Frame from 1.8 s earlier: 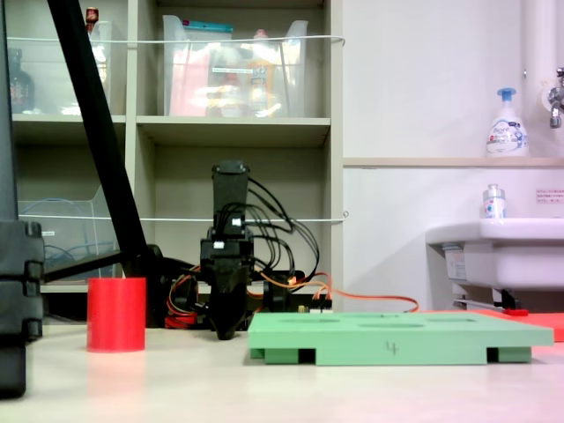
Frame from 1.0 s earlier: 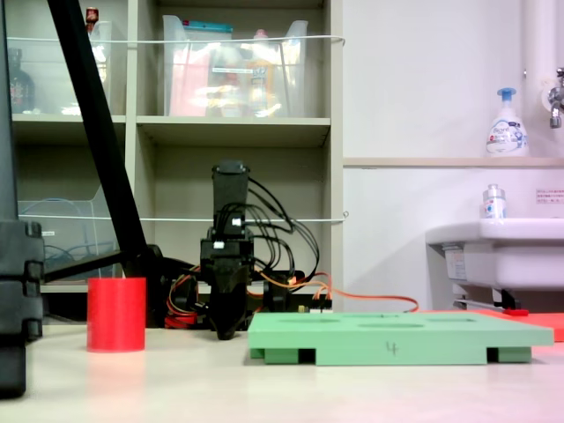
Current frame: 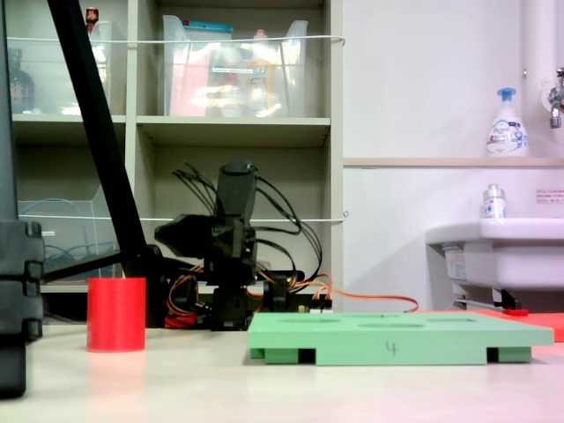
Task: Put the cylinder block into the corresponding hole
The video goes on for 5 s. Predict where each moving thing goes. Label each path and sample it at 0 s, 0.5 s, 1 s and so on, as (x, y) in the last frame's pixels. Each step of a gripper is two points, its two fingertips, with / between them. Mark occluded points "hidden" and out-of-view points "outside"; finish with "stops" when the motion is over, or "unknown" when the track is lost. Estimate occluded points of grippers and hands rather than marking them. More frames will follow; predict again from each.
red cylinder block: (116, 315) (116, 315) (116, 315) (117, 315) (120, 315) (122, 316) (121, 316) (105, 319) (105, 319) (101, 318) (97, 317)
gripper: (182, 318)/(216, 270) (159, 336)/(199, 271) (142, 368)/(181, 305) (123, 382)/(163, 316) (130, 375)/(159, 329) (139, 373)/(165, 334) (119, 379)/(161, 316) (125, 367)/(153, 328) (109, 376)/(152, 314) (85, 373)/(134, 305) (82, 371)/(124, 312)

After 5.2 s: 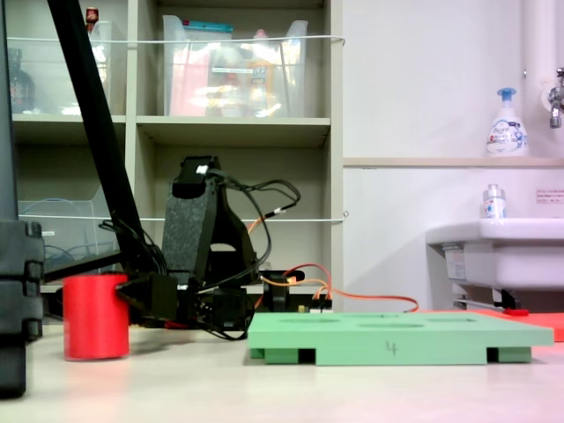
red cylinder block: (95, 316) (125, 256) (255, 174) (341, 235) (379, 270) (397, 293) (396, 313) (393, 318) stops
gripper: (85, 374)/(126, 316) (112, 303)/(155, 247) (242, 226)/(287, 172) (330, 283)/(374, 229) (366, 315)/(411, 260) (384, 345)/(430, 289) (383, 369)/(434, 308) (348, 357)/(404, 289) (281, 230)/(310, 175) (225, 336)/(226, 291) (230, 378)/(229, 352)

